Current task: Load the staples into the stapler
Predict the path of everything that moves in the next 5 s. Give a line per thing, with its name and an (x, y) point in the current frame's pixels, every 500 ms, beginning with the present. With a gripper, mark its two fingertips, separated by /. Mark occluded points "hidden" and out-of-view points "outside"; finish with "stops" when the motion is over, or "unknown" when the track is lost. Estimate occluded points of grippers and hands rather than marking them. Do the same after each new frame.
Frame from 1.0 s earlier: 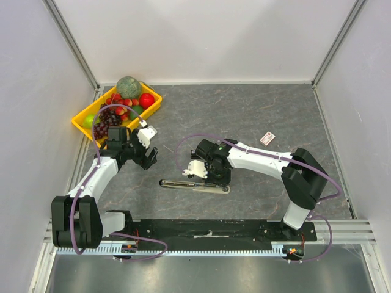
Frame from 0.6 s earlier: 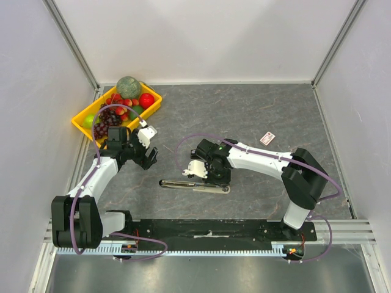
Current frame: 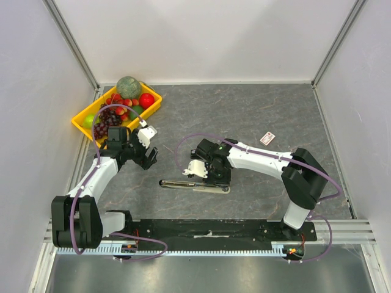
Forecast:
beige stapler: (195, 186) (195, 186) (195, 186) (195, 186) (195, 186) (195, 186) (195, 186) (195, 183) (198, 178) (206, 177) (206, 177)
robot's left gripper: (144, 148)/(156, 160) (153, 155)/(160, 171) (158, 167)/(158, 185) (164, 173)/(162, 191) (165, 175)/(163, 192) (165, 175)/(163, 192) (165, 178)/(164, 188) (163, 177)/(162, 182) (175, 165)/(174, 171) (197, 164)/(196, 170) (187, 148)/(187, 168)
robot's right gripper: (223, 188)/(223, 184) (229, 187)/(228, 181) (222, 189)/(221, 183) (221, 188)/(221, 184) (221, 188)/(221, 184) (223, 190)/(222, 185) (222, 188)/(222, 186) (221, 187)/(221, 184) (219, 182)/(219, 180) stops

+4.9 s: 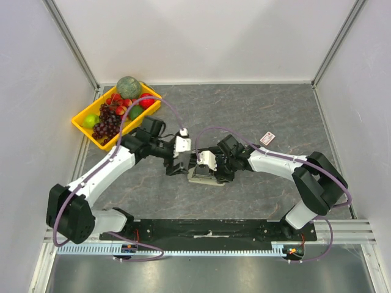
beige stapler: (206, 177) (206, 177) (206, 177) (206, 177) (203, 179) (203, 181) (210, 182) (215, 194) stops
robot's left gripper: (190, 151)/(189, 171) (192, 157)/(189, 174) (195, 163)/(192, 174) (196, 165)/(195, 169) (198, 171)/(197, 176) (206, 177)/(205, 181) (216, 181)/(215, 186) (223, 197)/(221, 202) (219, 187)/(214, 206) (209, 163)/(208, 184) (151, 117)/(167, 133)
robot's right gripper: (218, 181)/(218, 179) (218, 181)/(218, 179) (218, 181)/(218, 178) (218, 180)/(218, 178) (219, 182)/(219, 176) (230, 180)/(230, 174) (260, 184)/(262, 177) (258, 152)/(262, 144) (258, 149)/(263, 141) (262, 141)/(270, 130) (277, 127)/(300, 116)

